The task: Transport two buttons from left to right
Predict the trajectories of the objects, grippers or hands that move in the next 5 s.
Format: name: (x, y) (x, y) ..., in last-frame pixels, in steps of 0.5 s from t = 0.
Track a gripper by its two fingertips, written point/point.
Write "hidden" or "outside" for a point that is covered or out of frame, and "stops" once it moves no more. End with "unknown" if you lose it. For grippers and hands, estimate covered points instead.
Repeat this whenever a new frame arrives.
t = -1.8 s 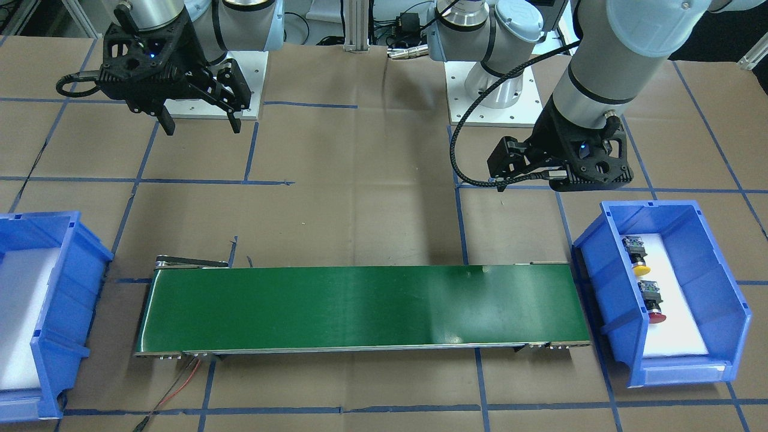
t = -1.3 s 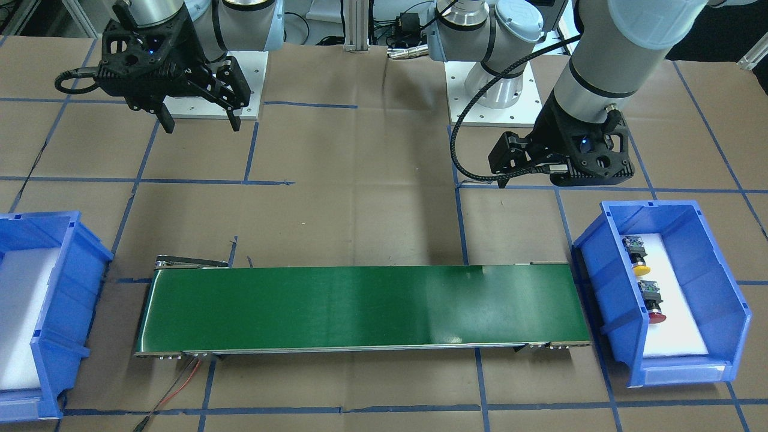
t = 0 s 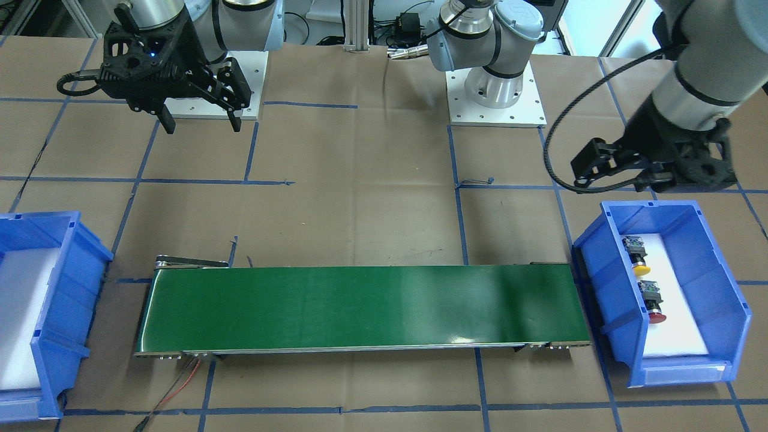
yellow push button: (637, 256) (637, 256) (637, 256) (637, 256) (637, 256) (637, 256) (637, 256) (646, 251) (672, 238) (699, 224) (699, 220)
robot's left gripper: (673, 185)/(622, 188) (724, 181)/(678, 183) (709, 197)/(665, 199) (687, 216)/(645, 217) (667, 239)/(626, 238) (656, 254)/(616, 252) (653, 260)/(615, 258) (647, 261)/(629, 262) (673, 250)/(654, 251) (716, 222)/(695, 223) (712, 226)/(691, 227)

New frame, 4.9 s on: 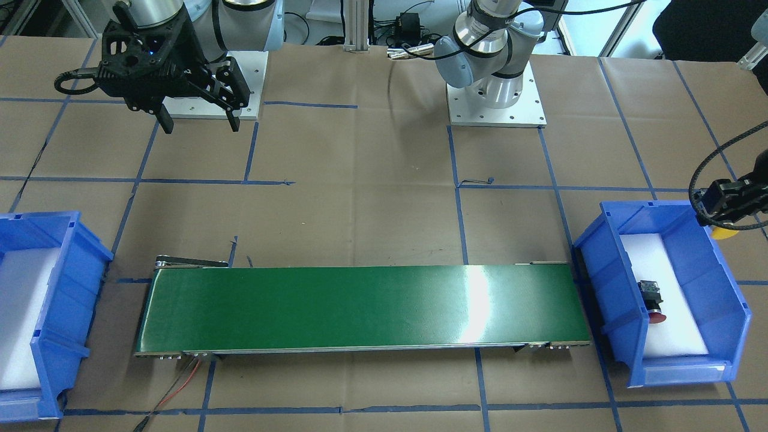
yellow push button: (719, 214) (639, 238) (562, 262) (546, 274) (529, 285) (513, 296) (503, 297) (494, 297) (481, 298) (466, 298) (456, 298)
robot's left gripper: (720, 221)/(699, 222) (650, 244)/(627, 244) (570, 266)/(548, 267) (539, 288)/(519, 288) (529, 296)/(509, 297) (536, 297)/(506, 299) (566, 280)/(517, 283) (585, 225)/(531, 228) (620, 223)/(567, 227) (694, 224)/(642, 225) (722, 241)/(672, 240)

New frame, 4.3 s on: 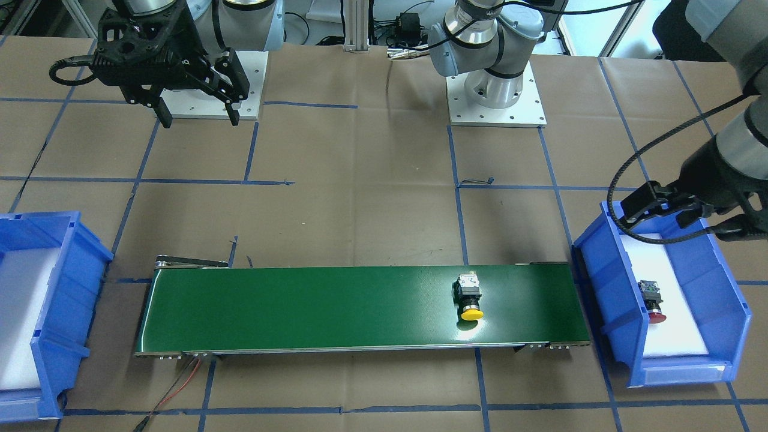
yellow push button: (469, 298) (459, 298) (450, 298) (438, 298) (425, 299) (414, 299) (403, 299) (393, 299) (383, 299) (374, 300) (362, 300)
red push button: (652, 301) (652, 301) (652, 301) (652, 301) (652, 301) (653, 301) (655, 301) (672, 292) (700, 277) (728, 262) (685, 265)
robot's left gripper: (671, 224)/(619, 227) (718, 231)/(668, 230) (714, 267)/(666, 266) (704, 292)/(658, 290) (685, 297)/(642, 297) (673, 300)/(632, 301) (671, 303)/(640, 304) (674, 306)/(655, 306) (715, 284)/(695, 284) (744, 263)/(722, 262) (692, 274)/(669, 274)

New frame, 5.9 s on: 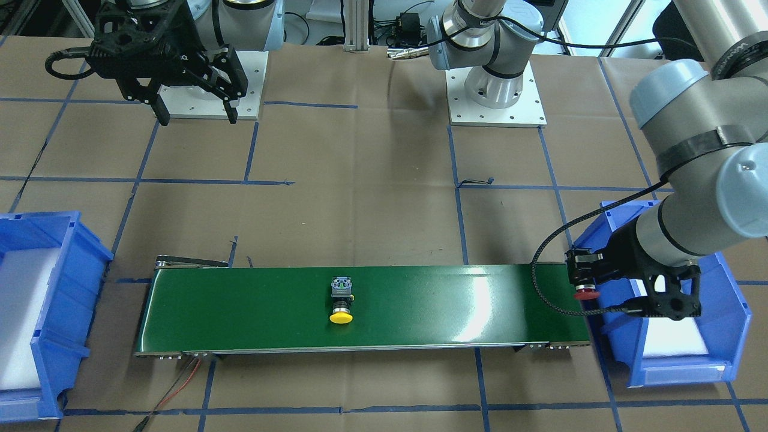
yellow push button: (342, 300) (332, 300) (322, 300) (311, 300) (301, 301) (292, 301) (283, 301) (272, 302) (261, 302) (249, 302) (238, 302)
red push button: (583, 276) (565, 287) (547, 298) (539, 300) (529, 300) (519, 300) (510, 301) (500, 301) (489, 301) (478, 302) (467, 302)
robot's left gripper: (595, 277)/(574, 277) (571, 295)/(551, 296) (555, 302)/(536, 302) (569, 303)/(535, 304) (602, 281)/(550, 282) (607, 213)/(550, 216) (573, 202)/(517, 205) (571, 199)/(515, 201) stops
robot's right gripper: (234, 124)/(172, 126) (234, 124)/(172, 126) (234, 124)/(173, 126) (234, 124)/(173, 126) (235, 125)/(173, 127) (239, 136)/(179, 138) (243, 198)/(184, 200) (248, 235)/(193, 237) (256, 275)/(204, 275) (265, 300)/(215, 300) (269, 305)/(221, 305)

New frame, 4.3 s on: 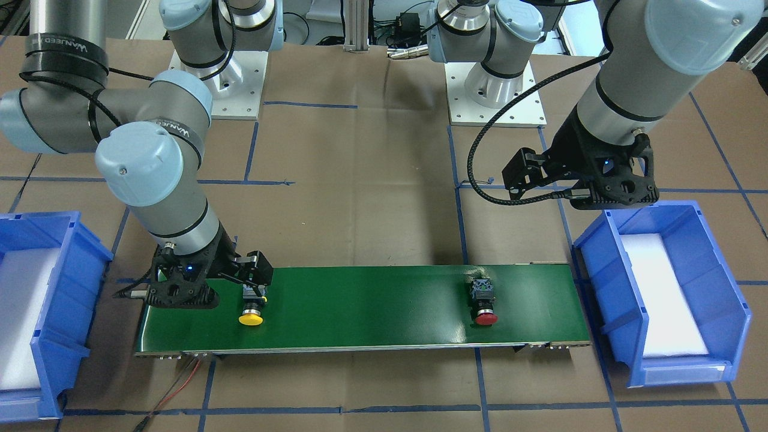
yellow push button: (253, 302) (242, 302) (232, 303) (191, 302) (145, 300) hidden hidden (20, 278) (26, 277) (34, 276) (39, 278)
red push button: (482, 301) (471, 302) (460, 302) (448, 302) (437, 302) (425, 303) (414, 303) (402, 303) (392, 304) (381, 304) (369, 304)
robot's right gripper: (262, 294)/(211, 293) (269, 304)/(220, 304) (257, 305)/(227, 305) (234, 304)/(212, 305) (115, 300)/(88, 300) (1, 298)/outside (12, 301)/outside (42, 285)/(19, 288) (51, 278)/(30, 281) (58, 279)/(36, 283) (59, 284)/(9, 293)

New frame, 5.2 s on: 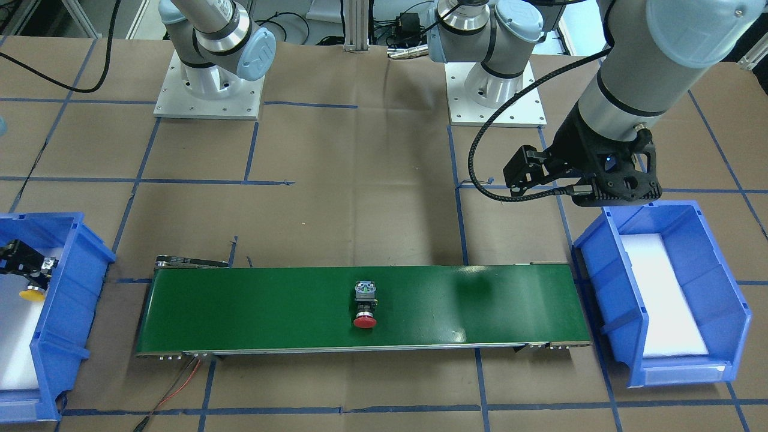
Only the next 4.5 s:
red push button: (365, 305) (352, 305) (339, 305) (326, 305) (315, 305) (305, 306) (293, 306) (279, 306) (264, 307) (251, 307)
robot's right gripper: (43, 285)/outside outside (83, 277)/(20, 279) (259, 270)/(200, 270) (286, 283)/(228, 283) (270, 290)/(213, 288) (253, 296)/(197, 291) (254, 296)/(199, 291) (265, 303)/(214, 299) (271, 309)/(223, 305)

